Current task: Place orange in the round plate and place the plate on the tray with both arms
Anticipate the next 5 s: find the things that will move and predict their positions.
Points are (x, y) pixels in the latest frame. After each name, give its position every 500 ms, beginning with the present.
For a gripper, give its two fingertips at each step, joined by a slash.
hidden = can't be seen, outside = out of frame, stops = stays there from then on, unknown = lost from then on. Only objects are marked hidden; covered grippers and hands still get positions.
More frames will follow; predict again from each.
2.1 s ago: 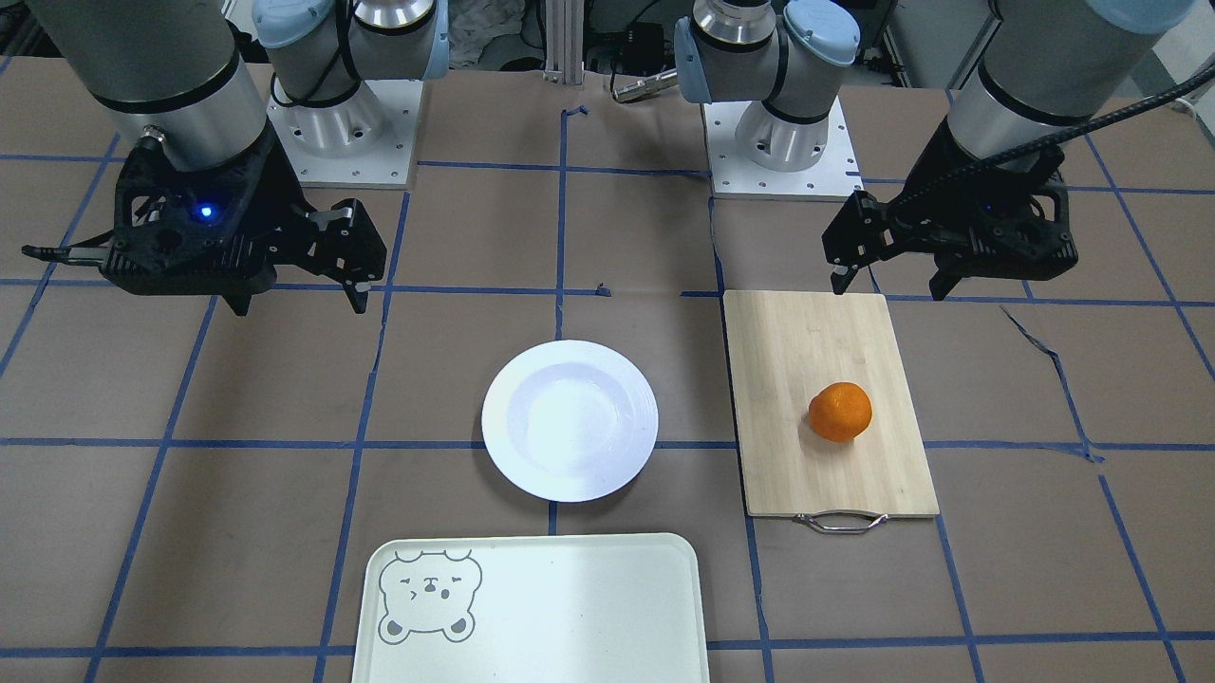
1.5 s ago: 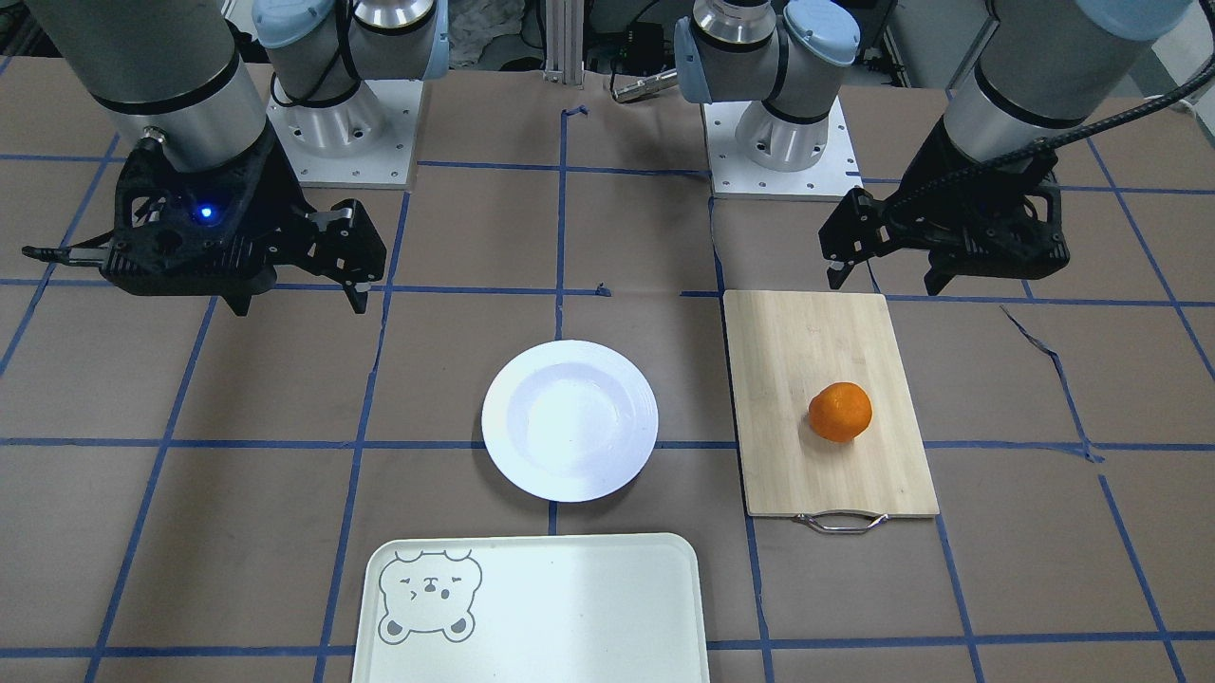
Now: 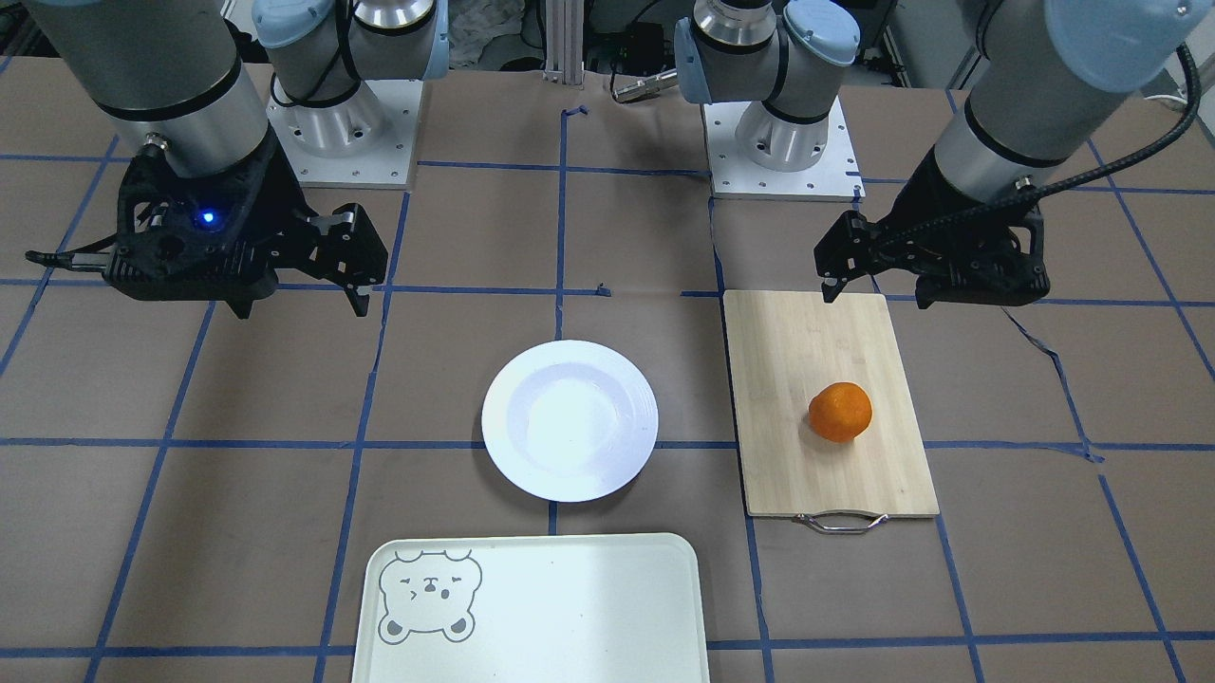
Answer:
orange: (839, 412) (839, 412) (839, 412) (839, 412) (839, 412) (839, 412) (845, 417) (818, 419) (726, 412) (633, 405) (588, 411)
robot's left gripper: (914, 303)/(829, 298) (913, 351)/(834, 349) (904, 376)/(832, 376) (893, 398)/(827, 400) (885, 412)/(822, 416) (867, 406)/(807, 411) (855, 404)/(810, 410) (865, 416)/(819, 423) (806, 433)/(755, 443) (652, 411)/(600, 418) (605, 379)/(554, 384)

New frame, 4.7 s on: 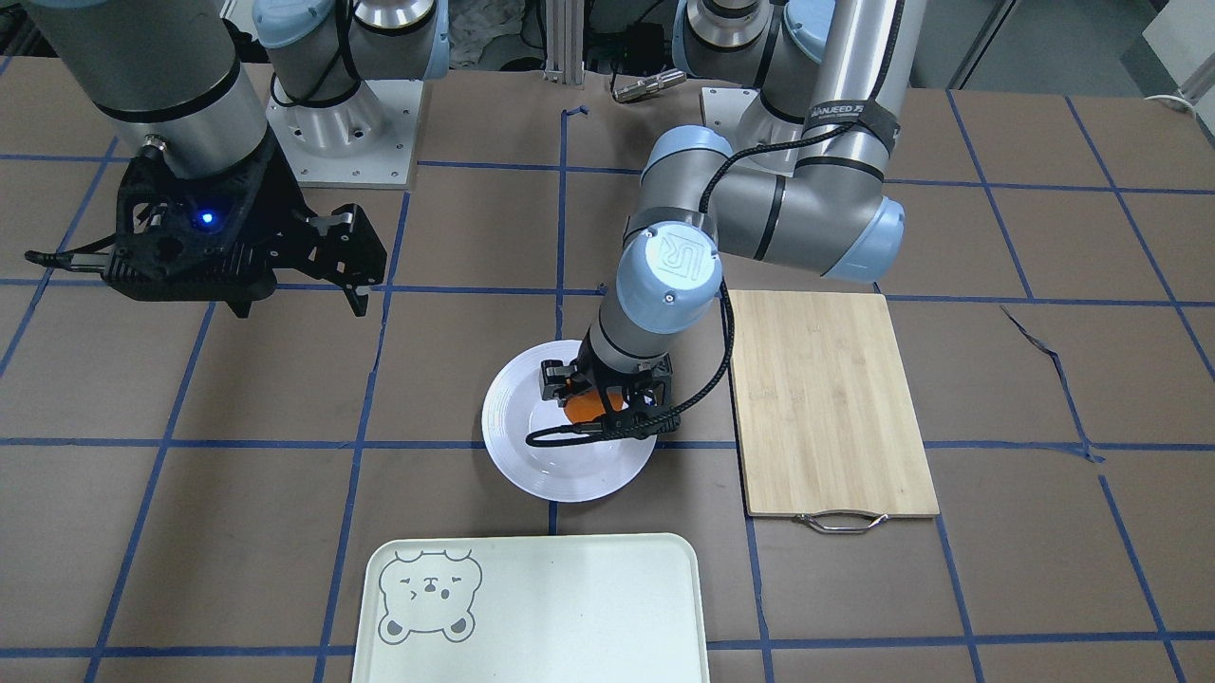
orange: (592, 402) (585, 418) (579, 434) (579, 442) (579, 442) (579, 442) (579, 442) (586, 441) (597, 438) (621, 456) (624, 542)
white round plate: (570, 419) (570, 419) (570, 419) (570, 419) (570, 419) (570, 419) (570, 419) (574, 419) (581, 417) (589, 438) (593, 515)
robot's left gripper: (616, 391)/(564, 397) (608, 381)/(548, 386) (667, 403)/(595, 413) (840, 412)/(762, 426) (943, 369)/(865, 392) (968, 325)/(887, 348) (918, 290)/(833, 294) (890, 266)/(806, 259) (873, 264)/(788, 257) stops
robot's right gripper: (361, 309)/(256, 311) (361, 309)/(256, 311) (375, 330)/(273, 335) (440, 406)/(352, 416) (509, 426)/(444, 440) (536, 426)/(477, 436) (546, 419)/(490, 427) (547, 415)/(504, 420) (538, 415)/(530, 415) (542, 434)/(537, 434) (542, 484)/(537, 484)

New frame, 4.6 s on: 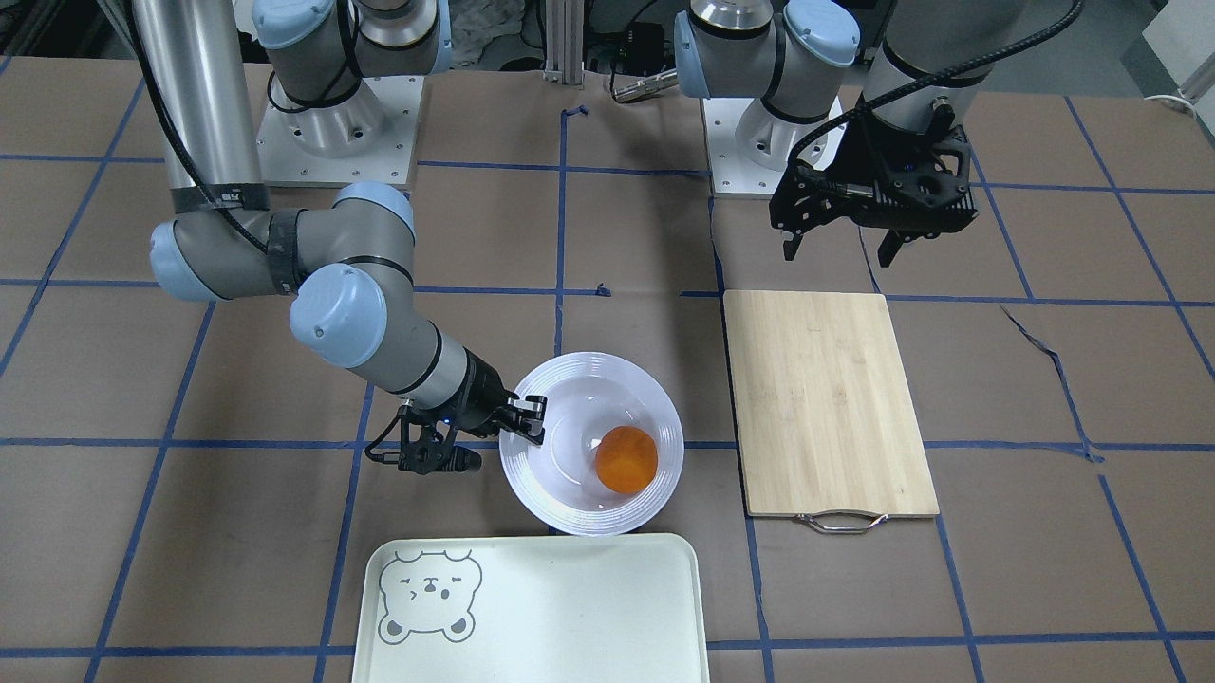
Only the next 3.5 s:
orange: (625, 459) (624, 559) (623, 659) (606, 681) (592, 681) stops
white round plate: (590, 442) (593, 530) (596, 618) (582, 644) (571, 649) stops
robot's right gripper: (544, 437)/(538, 437) (540, 506)/(536, 506) (544, 633)/(539, 633) (517, 655)/(504, 652) (468, 630)/(393, 618) (415, 434)/(311, 425) (377, 280)/(271, 274) (371, 296)/(266, 295)

